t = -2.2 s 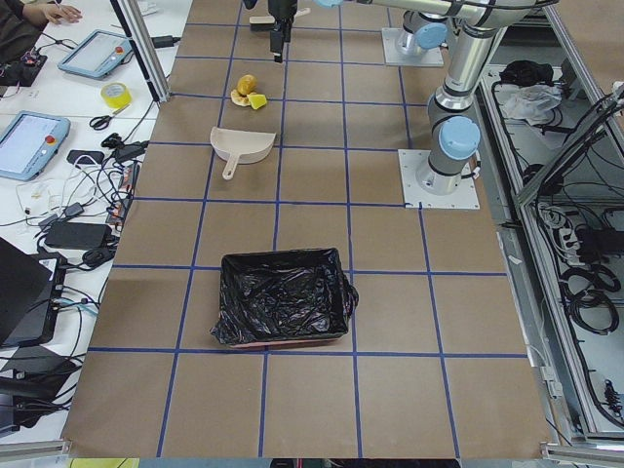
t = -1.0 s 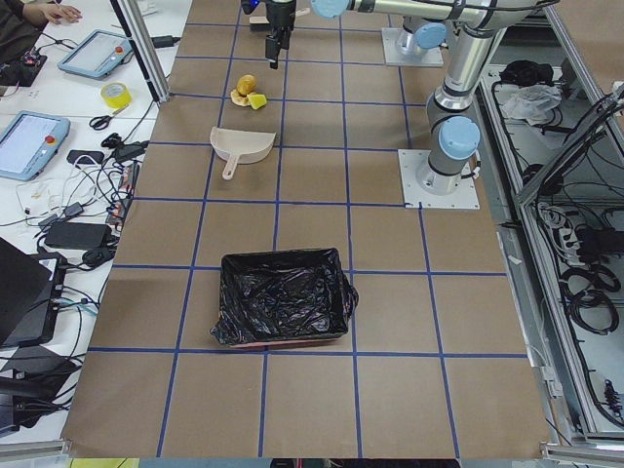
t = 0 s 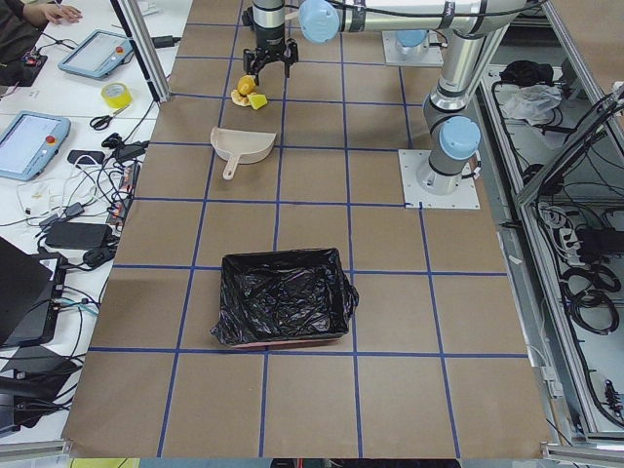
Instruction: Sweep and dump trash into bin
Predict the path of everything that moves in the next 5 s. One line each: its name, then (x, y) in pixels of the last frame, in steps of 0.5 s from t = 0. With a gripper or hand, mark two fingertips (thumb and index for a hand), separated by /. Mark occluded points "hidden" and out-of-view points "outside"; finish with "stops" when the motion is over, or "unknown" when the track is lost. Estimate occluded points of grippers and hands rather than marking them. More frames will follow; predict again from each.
beige hand brush with black bristles: (273, 21) (273, 21) (273, 21) (272, 19) (272, 17) (268, 15) (265, 12) (263, 25) (262, 45) (261, 65) (261, 69)
robot's left gripper: (257, 87)/(285, 80) (247, 116)/(276, 114) (231, 142)/(259, 142) (232, 158)/(259, 157) (223, 160)/(250, 160) (216, 164)/(242, 164) (219, 167)/(244, 166) (223, 167)/(241, 167) (227, 165)/(236, 165) (226, 162)/(235, 162) (225, 156)/(234, 156)
robot's right gripper: (300, 6)/outside (299, 18)/(295, 8) (302, 22)/(299, 13) (303, 19)/(302, 16) (302, 12)/(301, 9) (299, 6)/(299, 2) (295, 11)/(295, 7) (295, 26)/(295, 22) (288, 53)/(289, 48) (291, 68)/(292, 63) (292, 73)/(293, 68)

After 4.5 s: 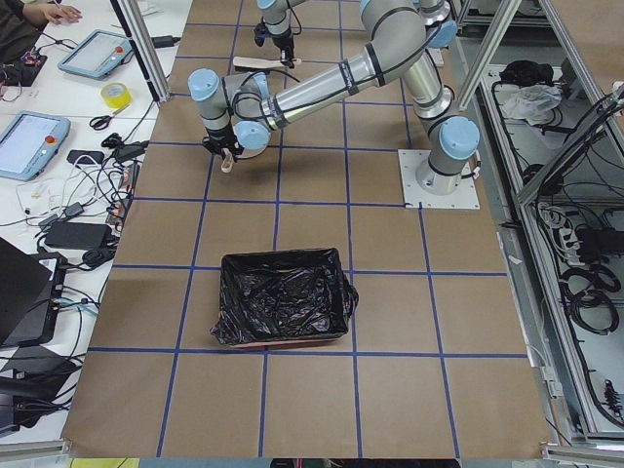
beige hand brush with black bristles: (261, 66) (261, 69) (261, 76) hidden hidden hidden (260, 112) (262, 115) (264, 118) (265, 114) (262, 94)
robot's right gripper: (292, 69)/(293, 64) (292, 74)/(293, 68) (292, 78)/(293, 72) (294, 86)/(295, 81) (292, 96)/(292, 91) (291, 105)/(292, 100) (292, 119)/(293, 115) (290, 125)/(292, 121) (288, 126)/(290, 122) (290, 119)/(292, 115) (291, 104)/(292, 99)

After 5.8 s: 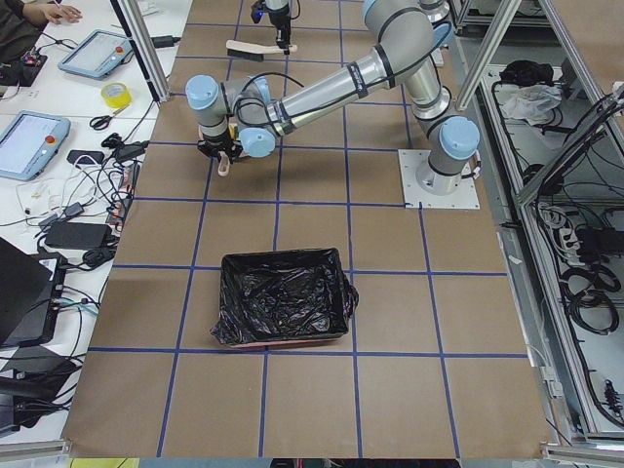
beige dustpan: (238, 142) (245, 163) (256, 193) (277, 230) (287, 263) (297, 296) (301, 311) (298, 305) (285, 271) (273, 236) (250, 198)
beige hand brush with black bristles: (255, 50) (262, 31) (269, 9) (268, 10) (268, 13) (267, 16) (267, 18) stops
orange-yellow potato: (235, 132) (241, 153) (250, 182) (267, 217) (275, 245) (284, 273) (295, 281) (308, 272) (305, 274) stops
yellow and green sponge: hidden hidden (264, 179) (284, 212) (295, 244) (305, 276) (310, 291) (311, 290) (310, 294) stops
robot's left gripper: (222, 162)/(231, 162) (225, 192)/(235, 193) (238, 215)/(249, 216) (255, 262)/(268, 264) (263, 315)/(276, 318) (267, 329)/(280, 332) (265, 331)/(279, 333) (268, 323)/(283, 324) (261, 313)/(275, 315) (243, 272)/(257, 275) (220, 219)/(233, 221)
robot's right gripper: (287, 57)/(288, 53) (294, 24)/(294, 20) (298, 8)/(299, 5) (297, 10)/(297, 7) (296, 14)/(296, 10) (296, 16)/(296, 13) (296, 17)/(296, 13) (296, 18)/(296, 15) (296, 19)/(295, 10) (293, 3)/outside outside

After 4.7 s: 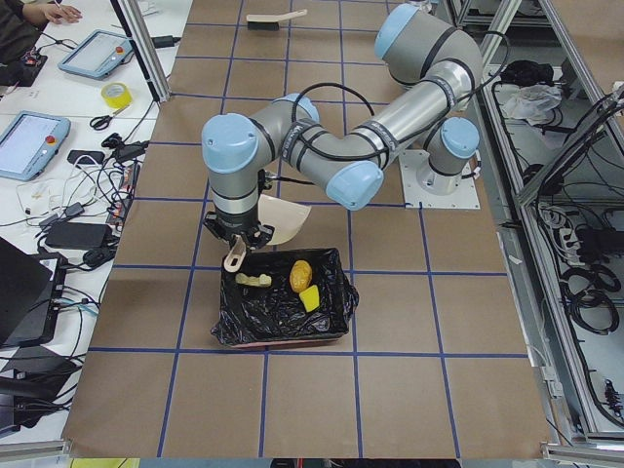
beige dustpan: (268, 224) (243, 189) (225, 163) (230, 156) (235, 149) stops
person's hand: (71, 9)/(81, 16) (71, 9)/(81, 16) (71, 9)/(81, 16) (71, 9)/(81, 15) (70, 9)/(80, 15) (70, 9)/(80, 14) (68, 8)/(79, 13) (67, 8)/(77, 12) (62, 8)/(72, 13) (56, 9)/(64, 14) (49, 11)/(56, 16)
robot's left gripper: (236, 252)/(249, 256) (214, 204)/(227, 206) (208, 178)/(218, 179) (214, 163)/(224, 162) (225, 162)/(234, 161) (227, 162)/(236, 162) (224, 162)/(238, 161) (229, 146)/(244, 143) (247, 103)/(263, 94) (270, 70)/(284, 58) (293, 69)/(303, 56)

